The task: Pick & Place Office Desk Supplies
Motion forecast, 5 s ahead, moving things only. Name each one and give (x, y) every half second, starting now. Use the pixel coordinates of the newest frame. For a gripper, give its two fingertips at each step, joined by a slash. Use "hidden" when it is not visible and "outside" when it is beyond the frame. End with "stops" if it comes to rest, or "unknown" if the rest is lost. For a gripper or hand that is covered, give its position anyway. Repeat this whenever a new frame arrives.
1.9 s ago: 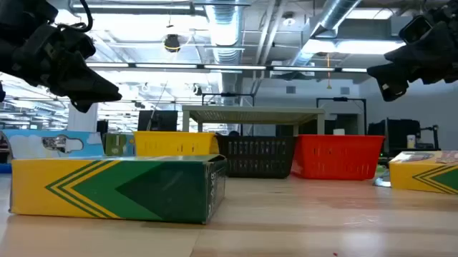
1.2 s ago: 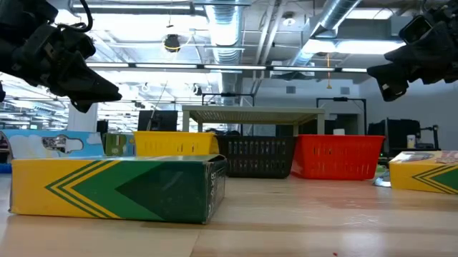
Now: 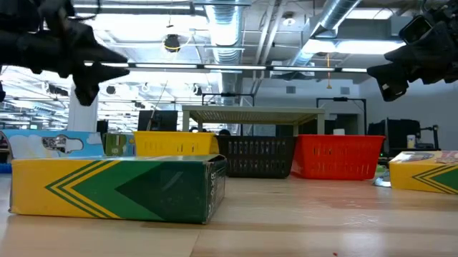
robot's left gripper: (130, 73)/(129, 62) (126, 54)/(125, 40) (135, 68)/(136, 56) (132, 20)/(130, 6) (184, 43)/(186, 27) outside (163, 16)/(171, 14) (128, 99)/(136, 103) (123, 125)/(129, 126) (122, 136)/(128, 138) (121, 143)/(128, 144)
robot's right gripper: (384, 58)/(369, 72) (384, 58)/(369, 72) (384, 57)/(369, 71) outside outside outside outside outside outside outside outside

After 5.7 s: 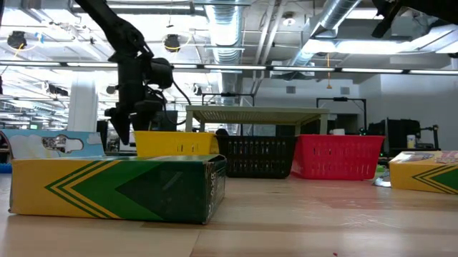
robot's left gripper: (128, 144)/(143, 144) (130, 143)/(150, 144) (112, 162)/(133, 165) (116, 162)/(135, 164) (120, 162)/(132, 164) (121, 146)/(137, 148) (123, 149)/(140, 149) (125, 153)/(142, 156) (123, 152)/(140, 156) (122, 138)/(137, 135) (118, 134)/(119, 136)

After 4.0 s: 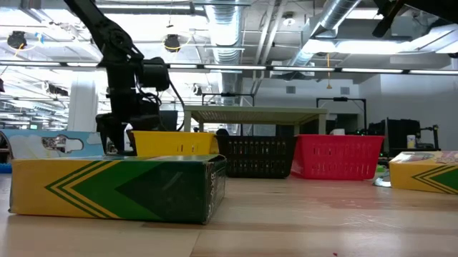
robot's left gripper: (123, 152)/(140, 156) (122, 138)/(137, 135) (118, 134)/(119, 136) (135, 129)/(122, 137) (131, 138)/(116, 147) (132, 145)/(117, 157) (134, 149)/(123, 159) (132, 151)/(127, 156) (135, 151)/(135, 151) (142, 130)/(142, 130) (139, 116)/(150, 111)

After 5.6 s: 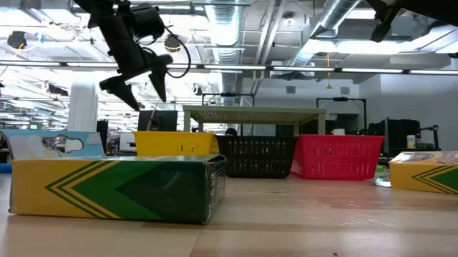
robot's left gripper: (141, 110)/(166, 101) (130, 112)/(159, 103) (133, 138)/(163, 133) (132, 135)/(160, 133) (129, 139)/(157, 138) (128, 145)/(156, 144) (128, 145)/(157, 144) (128, 152)/(156, 152) (122, 152)/(150, 154) (116, 148)/(142, 154) (115, 149)/(141, 154)

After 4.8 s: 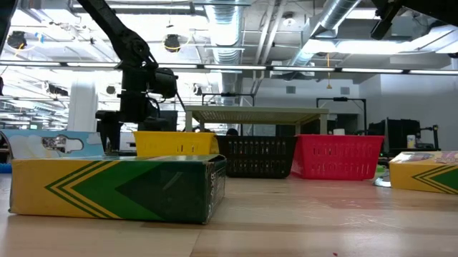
small yellow and green crayon box: (131, 161) (129, 161) (129, 161) (129, 161) (129, 161) (129, 160) (132, 155) (141, 133) (156, 91) (177, 44) (194, 1)
robot's left gripper: (117, 148)/(143, 154) (102, 157)/(129, 164) (103, 162)/(130, 167) (108, 157)/(134, 160) (108, 157)/(132, 160) (109, 158)/(134, 159) (112, 158)/(138, 159) (128, 130)/(153, 122) (140, 98)/(160, 76) (162, 55)/(175, 17) outside

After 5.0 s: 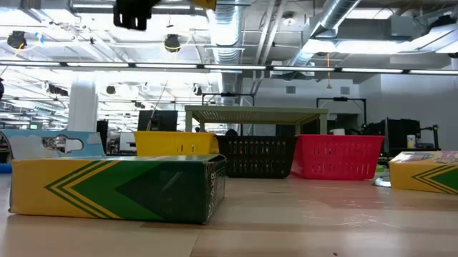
small yellow and green crayon box: (194, 1) hidden hidden hidden hidden hidden hidden hidden hidden (276, 24) (315, 83)
robot's right gripper: outside outside outside outside outside outside outside outside outside (310, 1)/(302, 14) (335, 74)/(329, 81)

